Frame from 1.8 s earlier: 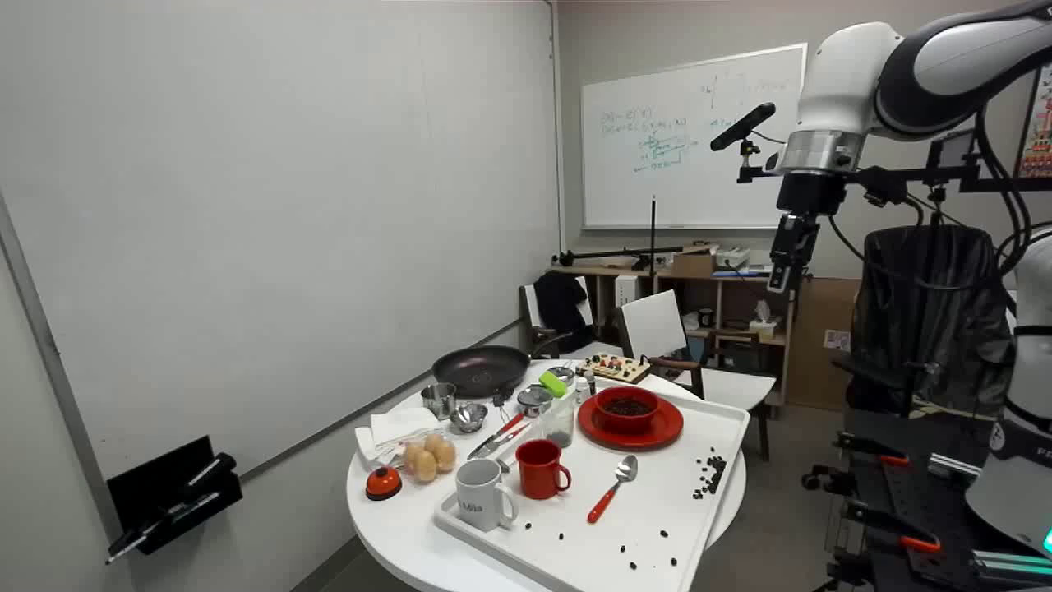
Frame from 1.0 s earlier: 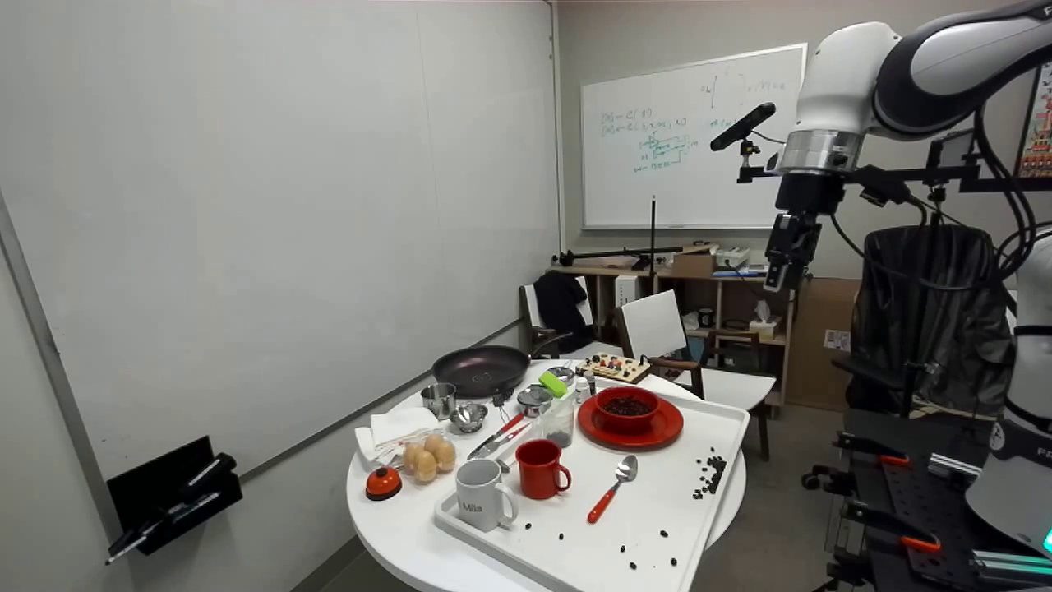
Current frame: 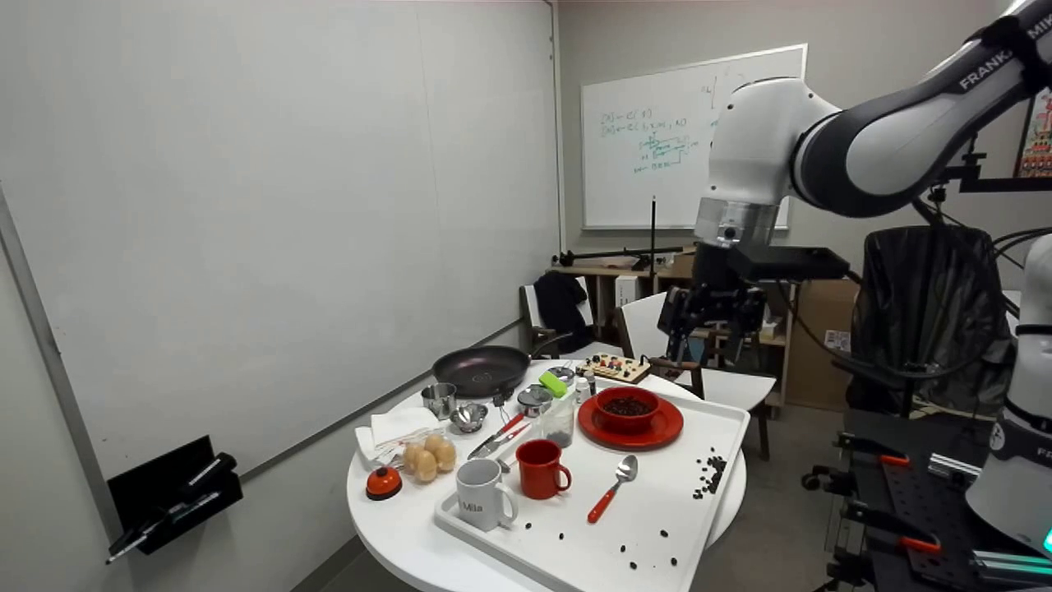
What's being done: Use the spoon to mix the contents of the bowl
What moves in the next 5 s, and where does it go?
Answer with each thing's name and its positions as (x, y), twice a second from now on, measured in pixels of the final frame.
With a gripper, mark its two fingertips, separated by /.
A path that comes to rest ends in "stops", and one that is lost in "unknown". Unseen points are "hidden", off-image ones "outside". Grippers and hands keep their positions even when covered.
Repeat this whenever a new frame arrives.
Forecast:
red-handled spoon: (613, 488) (613, 488) (613, 488) (613, 488) (613, 488) (613, 488) (613, 488) (613, 488) (609, 487) (599, 486) (588, 485)
gripper: (726, 357)/(675, 361) (682, 376)/(629, 382) (678, 395)/(621, 392) (659, 441)/(608, 435) (633, 473)/(585, 464) (631, 477)/(584, 468) (632, 491)/(585, 483) (627, 496)/(583, 488) (606, 499)/(575, 493) (588, 504)/(579, 502) (585, 501)/(576, 499)

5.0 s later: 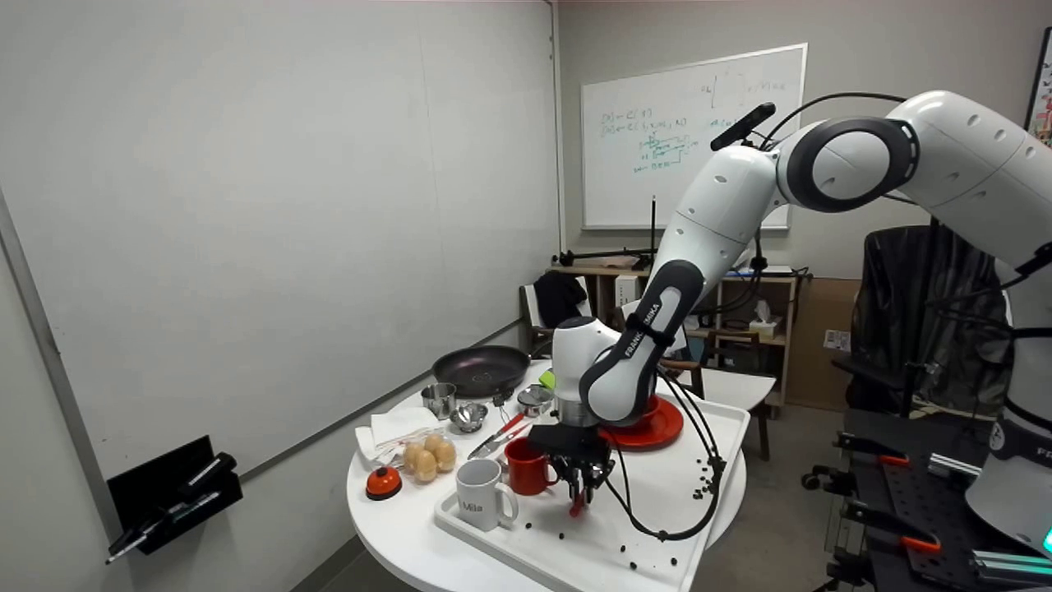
red-handled spoon: (588, 485) (596, 442) (615, 425) (634, 410) (646, 399) (640, 395) (634, 392) (635, 390) (640, 397) (636, 394) (628, 387)
gripper: (585, 501)/(576, 499) (590, 456)/(582, 453) (603, 434)/(596, 431) (634, 413)/(627, 409) (650, 412)/(643, 408) (649, 410)/(641, 407) (640, 401)/(632, 399) (639, 398)/(631, 396) (647, 410)/(639, 408) (641, 407)/(633, 404) (629, 394)/(621, 391)

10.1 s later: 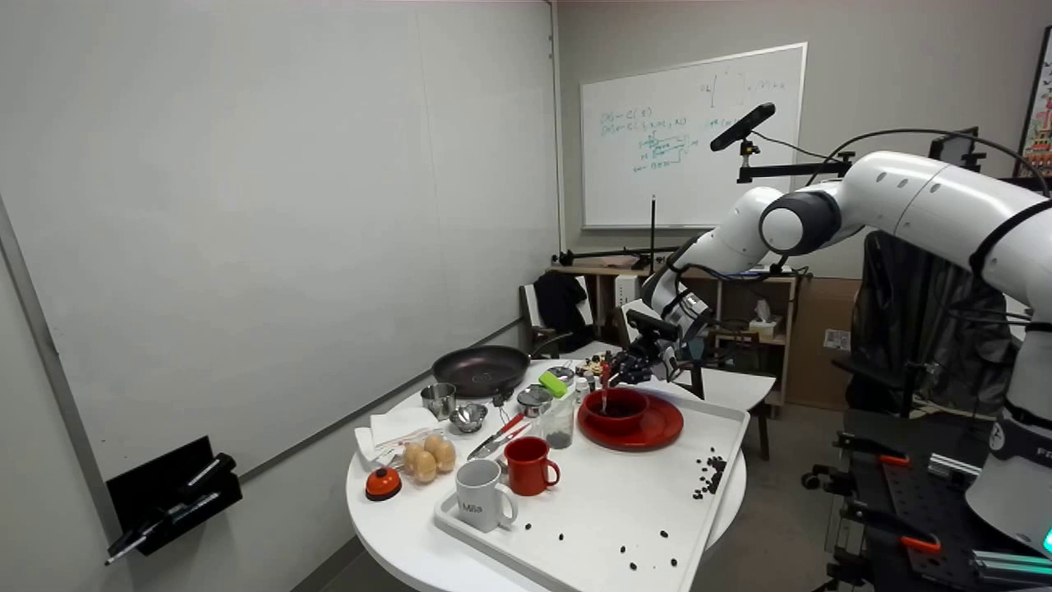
red-handled spoon: (605, 388) (611, 381) (628, 378) (620, 380) (611, 382) (614, 381) (625, 377) (624, 376) (610, 377) (614, 370) (625, 372)
gripper: (609, 387)/(603, 384) (614, 379)/(608, 376) (631, 373)/(626, 370) (629, 372)/(624, 369) (614, 380)/(608, 377) (616, 379)/(610, 375) (633, 368)/(628, 365) (628, 369)/(623, 366) (613, 374)/(607, 371) (616, 363)/(611, 360) (631, 364)/(627, 361)

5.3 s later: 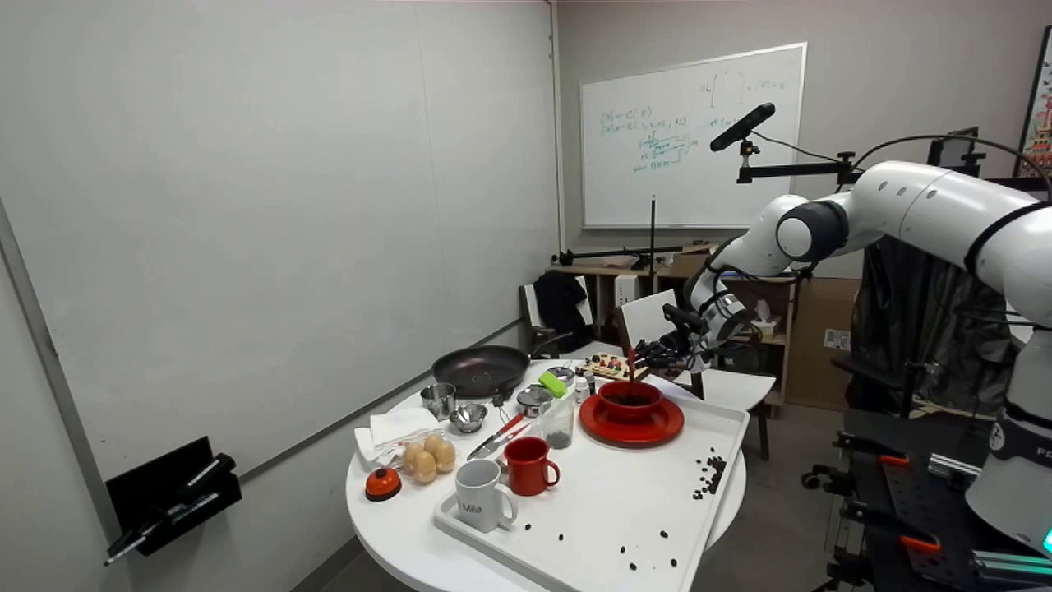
gripper: (634, 369)/(629, 366) (624, 378)/(619, 374) (617, 377)/(612, 374) (633, 368)/(629, 365) (635, 367)/(631, 364) (620, 373)/(615, 370) (619, 370)/(614, 367) (623, 366)/(619, 364) (628, 364)/(624, 362) (623, 367)/(618, 365) (613, 375)/(608, 373)

